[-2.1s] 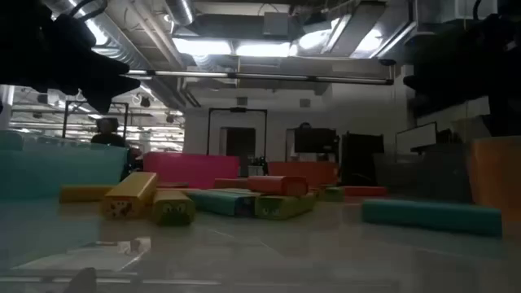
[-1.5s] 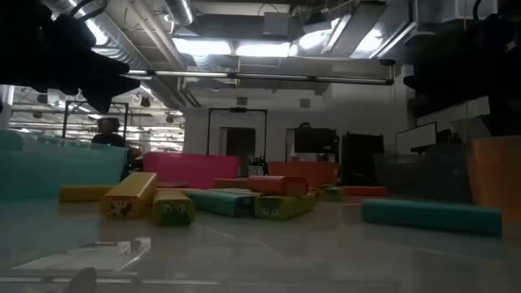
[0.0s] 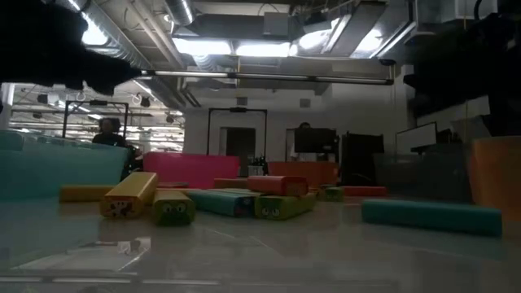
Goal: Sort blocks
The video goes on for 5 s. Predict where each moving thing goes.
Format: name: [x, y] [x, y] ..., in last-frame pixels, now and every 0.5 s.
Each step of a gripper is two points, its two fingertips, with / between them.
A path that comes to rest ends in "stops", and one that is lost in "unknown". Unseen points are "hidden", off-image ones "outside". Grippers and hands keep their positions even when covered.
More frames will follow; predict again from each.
gray block: [172, 186] [172, 186] [172, 186] [172, 186] [172, 186] [180, 178] [193, 165] [207, 152] [212, 134] [195, 143] hidden
robot's left gripper: [141, 70]/[130, 63] [141, 28]/[135, 14] [170, 63]/[173, 53] [179, 137]/[184, 133] [166, 166]/[174, 164] [160, 187]/[168, 187] [159, 191]/[163, 191] [211, 154]/[214, 151] [218, 132]/[221, 131] [192, 147]/[194, 147] [192, 153]/[194, 153]
robot's right gripper: [416, 72]/[403, 84] [415, 71]/[403, 86] [410, 73]/[400, 87] [410, 76]/[400, 90] [410, 76]/[400, 90] [410, 76]/[400, 90] [410, 76]/[400, 90] [410, 60]/[400, 75] [395, 51]/[389, 65] [341, 71]/[345, 82] [308, 115]/[322, 122]

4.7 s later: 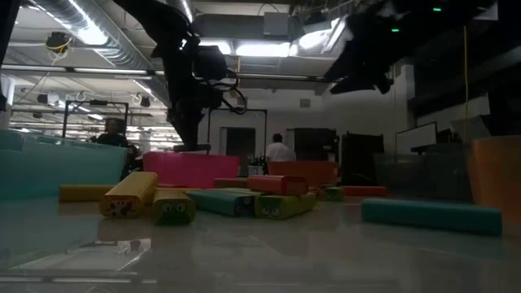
gray block: [326, 188] [326, 188] [326, 188] [326, 188] [326, 188] [312, 177] [267, 144] [217, 112] hidden hidden hidden
robot's left gripper: [191, 151]/[193, 151] [192, 153]/[193, 153] [193, 151]/[196, 153] [193, 151]/[196, 153] [193, 151]/[196, 153] [194, 151]/[197, 152] [194, 122]/[197, 122] [187, 96]/[191, 95] [178, 98]/[182, 96] [182, 97]/[184, 93] [178, 98]/[168, 89]
robot's right gripper: [320, 84]/[329, 95] [307, 136]/[322, 141] [314, 148]/[332, 152] [317, 173]/[337, 176] [316, 194]/[336, 195] [314, 189]/[324, 190] [250, 131]/[258, 134] [208, 116]/[217, 119] [206, 120]/[217, 124] [231, 98]/[241, 102] [276, 95]/[282, 99]

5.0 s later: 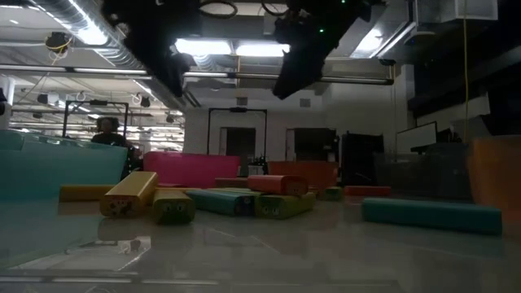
red block: [176, 193] [176, 193] [176, 193] [175, 187] [174, 182] hidden hidden hidden hidden hidden hidden
yellow block: [303, 194] [303, 194] [303, 194] [303, 194] [303, 194] [303, 194] [303, 194] [303, 194] [304, 194] [305, 194] [310, 143]
robot's left gripper: [178, 98]/[168, 89] [181, 140]/[162, 139] [175, 159]/[155, 161] [179, 189]/[160, 191] [178, 193]/[168, 194] [170, 150]/[162, 148] [73, 114]/[63, 110] [41, 149]/[23, 147] [40, 151]/[17, 149] [58, 143]/[37, 139] [117, 124]/[105, 116]
robot's right gripper: [276, 95]/[282, 99] [289, 96]/[293, 99] [288, 95]/[293, 99] [287, 95]/[292, 99] [285, 91]/[289, 96] [276, 77]/[283, 88] [272, 124]/[284, 130] [284, 168]/[302, 168] [293, 189]/[312, 187] [297, 197]/[305, 196] [303, 147]/[310, 147]

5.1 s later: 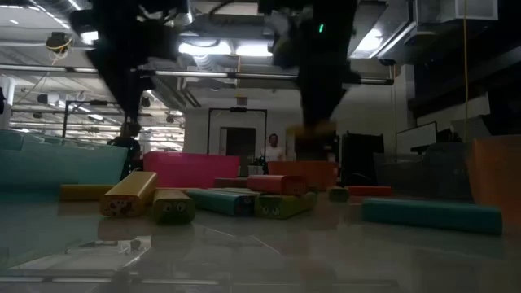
yellow block: [311, 130] [361, 94] [407, 124] [430, 138] [433, 141] [422, 120] [434, 92] [443, 66] [435, 91] [423, 128] hidden
robot's left gripper: [139, 120]/[130, 112] [206, 88]/[201, 75] [226, 92]/[218, 77] [226, 106]/[215, 96] [227, 107]/[211, 102] [226, 119]/[216, 115] [224, 127]/[225, 120] [223, 128]/[229, 118] [222, 128]/[230, 117] [222, 128]/[230, 117] [224, 129]/[224, 120]
robot's right gripper: [312, 127]/[318, 126] [365, 100]/[368, 96] [425, 138]/[427, 132] [433, 143]/[435, 137] [432, 149]/[434, 144] [417, 120]/[419, 117] [446, 92]/[440, 91] [462, 58]/[456, 61] [439, 91]/[438, 89] [424, 138]/[424, 135] [422, 148]/[423, 144]

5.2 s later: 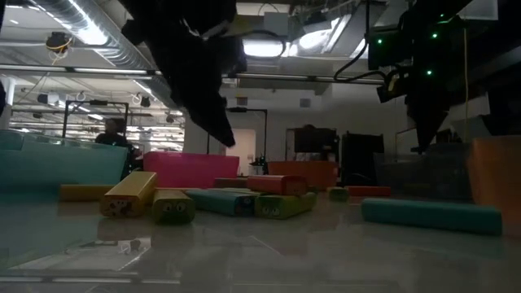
brown block: [234, 184] [234, 184] [234, 184] [287, 129] [339, 73] [344, 63] [345, 62] [436, 59] [502, 85] hidden hidden
robot's left gripper: [232, 147]/[229, 140] [227, 192]/[222, 192] [225, 193]/[224, 193] [284, 141]/[285, 138] [322, 88]/[323, 84] [328, 78]/[330, 72] [327, 81]/[331, 66] [261, 104]/[260, 70] [130, 140]/[136, 111] [119, 173]/[121, 167] [138, 182]/[138, 179]
robot's right gripper: [422, 150]/[423, 145] [423, 151]/[423, 147] [415, 145]/[415, 147] [349, 76]/[345, 92] [351, 57]/[343, 76] [343, 62]/[340, 70] [349, 59]/[347, 66] [458, 65]/[450, 75] outside/[512, 87] outside/[506, 90] outside/[506, 90]

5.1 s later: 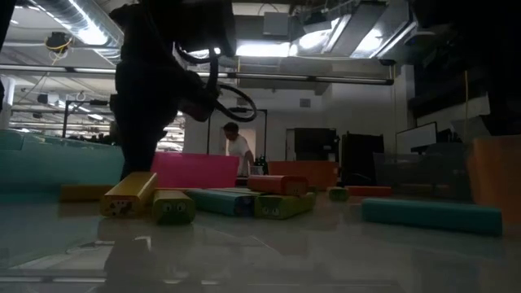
yellow block: [94, 193] [91, 192] [88, 192] [129, 179] [234, 136] [353, 59] [395, 98] hidden hidden hidden hidden
robot's left gripper: [139, 186]/[140, 184] [138, 190]/[140, 190] [122, 189]/[112, 190] [124, 196]/[121, 197] [267, 130]/[272, 124] [352, 55]/[356, 46] [397, 98]/[404, 91] [399, 121]/[414, 108] [362, 100]/[375, 86] [270, 142]/[285, 138] [264, 178]/[282, 175]
robot's right gripper: outside/[506, 90] [519, 82]/[502, 91] [519, 83]/[502, 91] [507, 69]/[491, 79] [428, 15]/[420, 22] [411, 19]/[408, 24] [412, 18]/[408, 24] [411, 18]/[408, 23] [409, 19]/[406, 24] [397, 33]/[395, 36] [393, 35]/[391, 38]

